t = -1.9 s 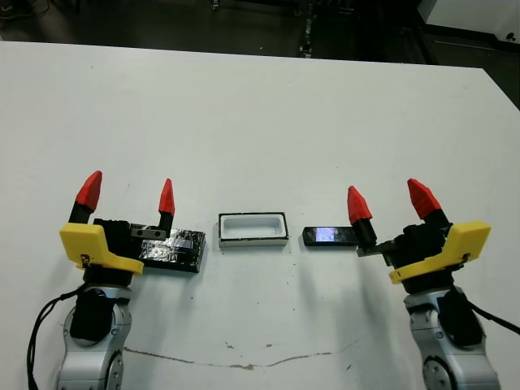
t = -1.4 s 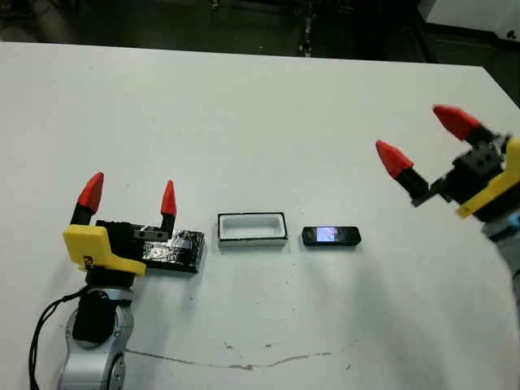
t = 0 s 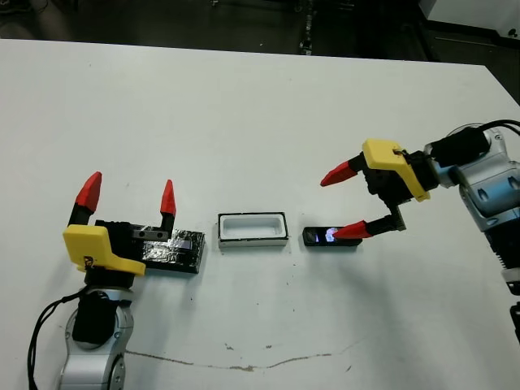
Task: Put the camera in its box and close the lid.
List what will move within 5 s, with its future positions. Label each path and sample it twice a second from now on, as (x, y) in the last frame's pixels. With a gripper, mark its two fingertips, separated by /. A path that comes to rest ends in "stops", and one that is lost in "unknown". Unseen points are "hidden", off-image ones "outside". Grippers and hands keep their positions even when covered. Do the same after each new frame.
small black camera: (331, 236) (331, 236) (331, 236) (332, 238) (332, 239) (330, 226) (316, 208) (288, 206) (272, 211) (257, 216) (251, 222)
right gripper: (333, 236)/(321, 184) (332, 247)/(318, 198) (332, 253)/(318, 208) (332, 254)/(321, 222) (330, 251)/(323, 230) (326, 237)/(323, 216) (311, 218)/(312, 197) (284, 218)/(284, 196) (269, 222)/(269, 200) (254, 227)/(254, 205) (248, 233)/(247, 212)

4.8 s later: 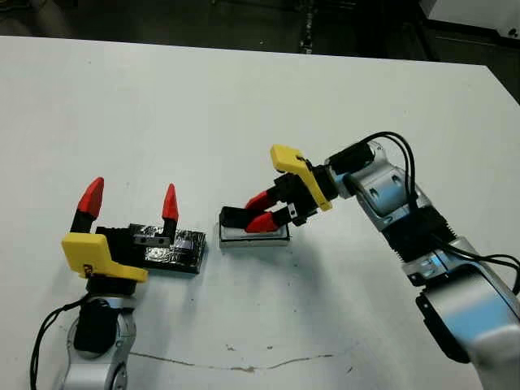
left gripper: (102, 177)/(172, 184) (102, 179)/(172, 185) (101, 179)/(172, 185) (101, 180)/(172, 186) (102, 181)/(172, 187) (101, 180)/(171, 187) (99, 176)/(170, 185) (96, 173)/(168, 182) (113, 167)/(159, 195) (135, 159)/(149, 211) (159, 158)/(145, 227)
right gripper: (245, 230)/(245, 208) (249, 235)/(248, 213) (251, 236)/(249, 214) (255, 242)/(250, 211) (259, 249)/(251, 208) (276, 243)/(270, 201) (312, 216)/(318, 188) (347, 189)/(365, 176) (363, 190)/(379, 182) (374, 198)/(384, 194) (383, 205)/(389, 203)

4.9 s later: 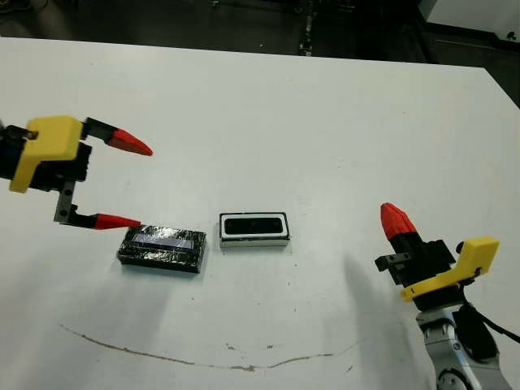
glossy black box lid: (162, 249) (162, 249) (162, 249) (162, 249) (162, 249) (162, 249) (162, 249) (162, 249) (162, 244) (163, 239) (174, 229)
left gripper: (152, 154)/(141, 224) (175, 189)/(158, 254) (182, 212)/(163, 271) (181, 215)/(163, 273) (180, 215)/(162, 273) (182, 217)/(165, 274) (177, 217)/(167, 271) (176, 221)/(165, 274) (173, 220)/(166, 266) (169, 218)/(167, 259) (175, 211)/(178, 247)

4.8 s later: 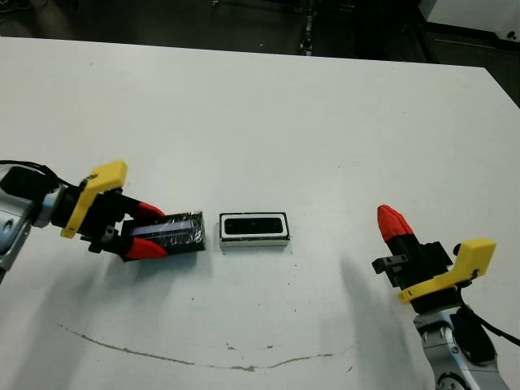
glossy black box lid: (163, 236) (189, 219) (217, 213) (231, 216) (238, 220) (239, 222) (244, 223) (249, 223) (253, 225) (254, 226) (262, 226)
left gripper: (167, 218)/(167, 254) (187, 200)/(195, 236) (213, 195)/(224, 229) (227, 200)/(237, 232) (236, 204)/(243, 236) (239, 206)/(245, 240) (244, 207)/(252, 241) (250, 208)/(260, 241) (255, 209)/(263, 245) (258, 210)/(265, 247) (262, 210)/(270, 248)
right gripper: (379, 206)/(384, 205) (375, 209)/(381, 206) (374, 210)/(379, 208) (374, 211)/(379, 208) (373, 211)/(378, 209) (371, 211)/(377, 209) stops

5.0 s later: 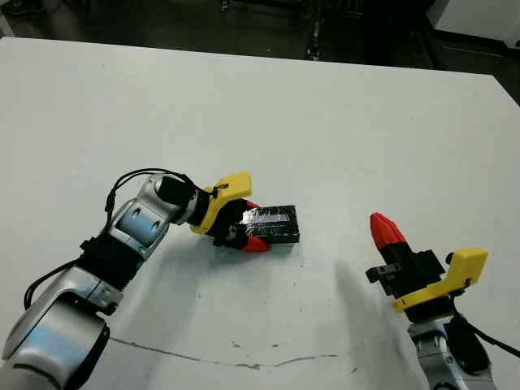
left gripper: (262, 210)/(270, 248) (272, 210)/(274, 249) (262, 210)/(265, 254) (252, 209)/(255, 260) (223, 181)/(241, 225) (190, 146)/(225, 179) (191, 138)/(227, 160) (243, 171)/(256, 180) (262, 191)/(266, 195) (263, 202)/(267, 206) (249, 194)/(252, 198)

